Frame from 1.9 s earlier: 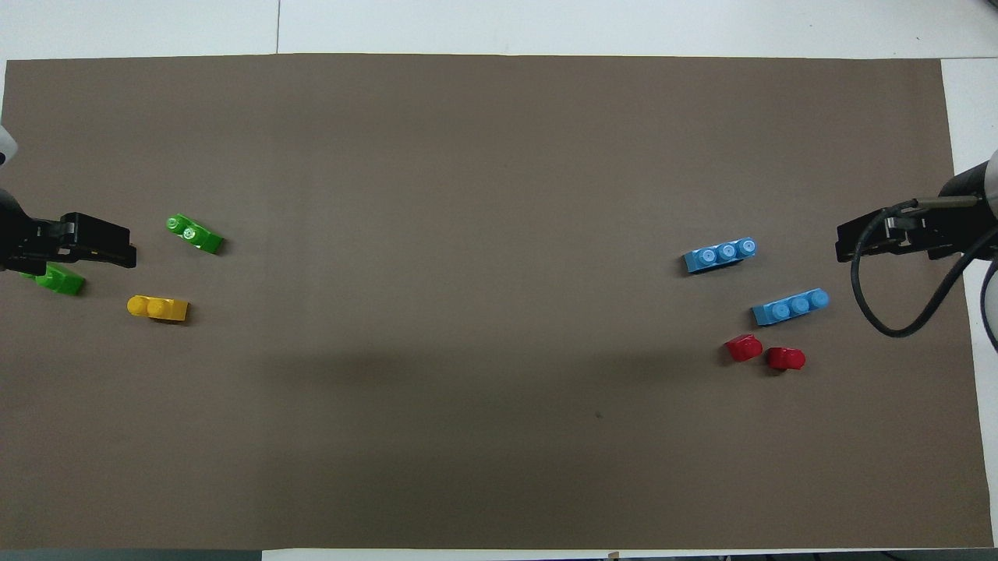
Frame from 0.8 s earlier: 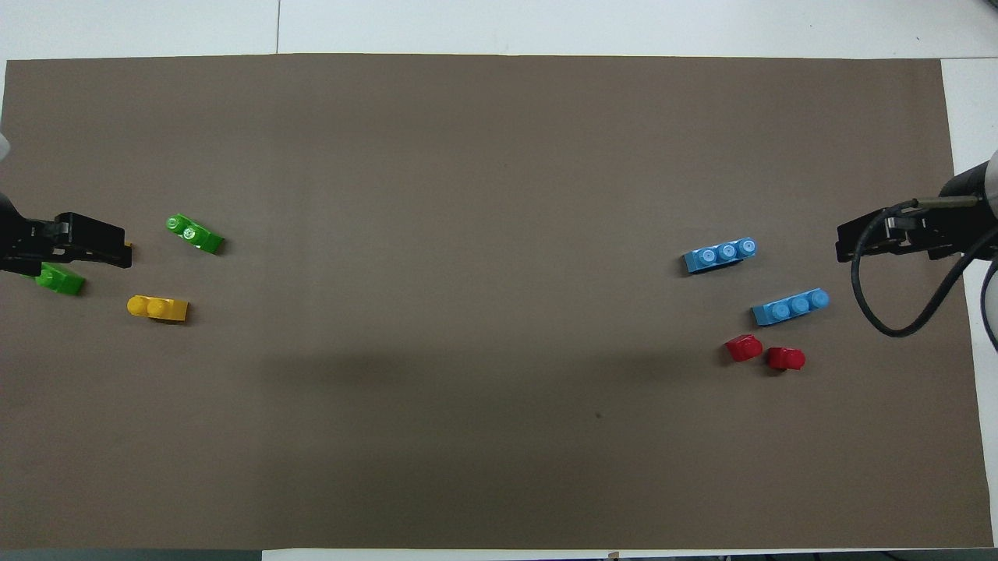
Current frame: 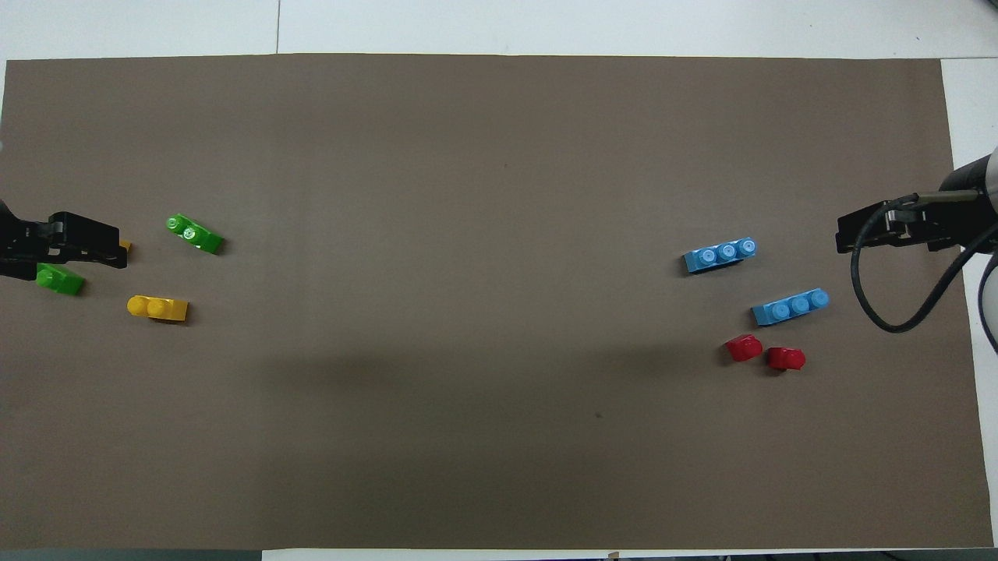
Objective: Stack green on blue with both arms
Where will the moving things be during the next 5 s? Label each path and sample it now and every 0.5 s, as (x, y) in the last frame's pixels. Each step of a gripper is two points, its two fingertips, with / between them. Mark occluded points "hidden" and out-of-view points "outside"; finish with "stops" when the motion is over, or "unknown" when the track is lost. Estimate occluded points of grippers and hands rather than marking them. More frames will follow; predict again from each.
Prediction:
robot's left gripper: (115, 256)/(30, 269) (115, 251)/(34, 279) (106, 240)/(39, 286) (113, 224)/(59, 276) (138, 202)/(96, 254) (148, 201)/(115, 253) (171, 196)/(145, 247) (186, 198)/(160, 247) (196, 204)/(171, 252) stops
robot's right gripper: (930, 239)/(844, 241) (907, 218)/(826, 212) (871, 215)/(808, 176) (826, 240)/(787, 183) (799, 249)/(772, 193) (782, 249)/(763, 193) (775, 260)/(760, 205) (759, 263)/(747, 209) (748, 263)/(737, 209) (746, 270)/(734, 217) (742, 268)/(731, 225)

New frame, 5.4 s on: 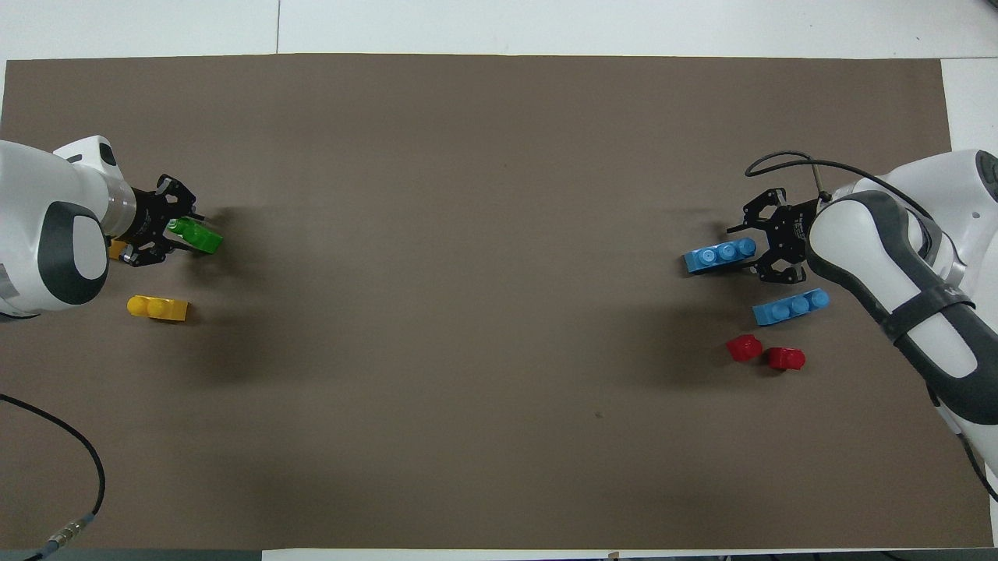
green toy brick: (195, 234) (190, 230) (183, 227) (197, 227) (232, 233) (276, 246) (339, 274) (379, 292) (416, 310) (458, 324) (467, 323)
long blue toy brick: (720, 256) (720, 255) (664, 249) (587, 254) (517, 274) (488, 302) (485, 314) (483, 319) stops
robot's left gripper: (192, 217)/(181, 237) (188, 214)/(179, 231) (181, 209)/(170, 226) (183, 213)/(175, 234) (224, 217)/(219, 240) (270, 234)/(267, 258) (336, 265)/(335, 289) (382, 289)/(384, 313) (418, 302)/(420, 323) (447, 310)/(449, 331) (454, 307)/(457, 328)
robot's right gripper: (736, 259)/(730, 237) (735, 261)/(729, 242) (687, 247)/(680, 226) (600, 267)/(596, 245) (534, 284)/(532, 262) (506, 313)/(506, 292) (501, 327)/(501, 306) stops

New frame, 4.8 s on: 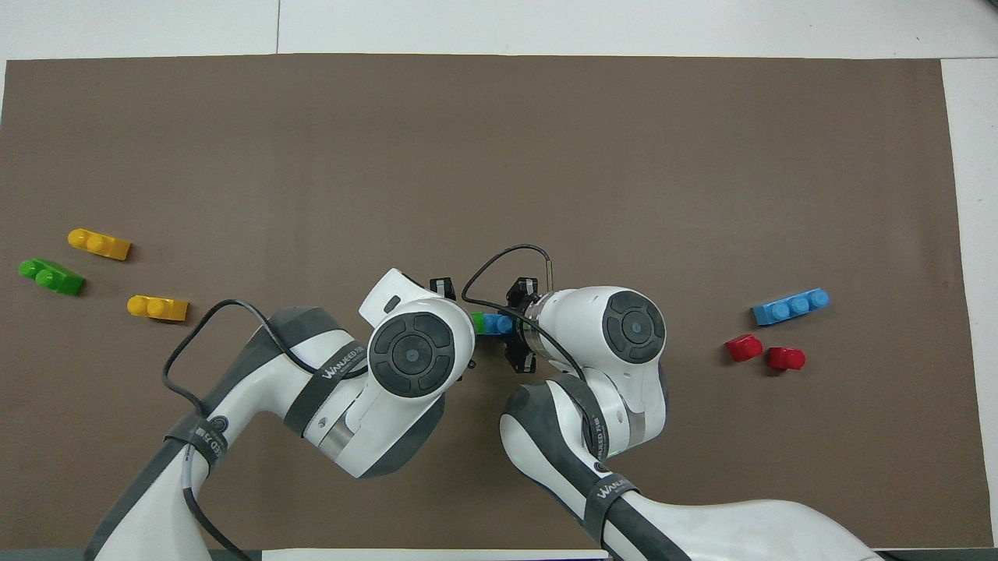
green toy brick: (463, 324) (476, 321) (477, 321) (480, 319) (488, 312) stops
robot's left gripper: (451, 310)/(454, 331) (462, 307)/(464, 328) (463, 312)/(464, 332) (460, 307)/(463, 341) (436, 280)/(440, 338) (391, 260)/(396, 320) (340, 249)/(340, 311) (295, 238)/(283, 299) (256, 228)/(217, 281) (191, 234)/(126, 269) (146, 253)/(65, 262)
robot's right gripper: (501, 334)/(502, 314) (502, 334)/(502, 313) (502, 334)/(502, 313) (503, 333)/(503, 312) (524, 332)/(525, 290) (547, 329)/(548, 274) (626, 304)/(609, 247) (749, 279)/(709, 227) (865, 283)/(796, 252) (949, 277)/(864, 270) (964, 266)/(876, 261)

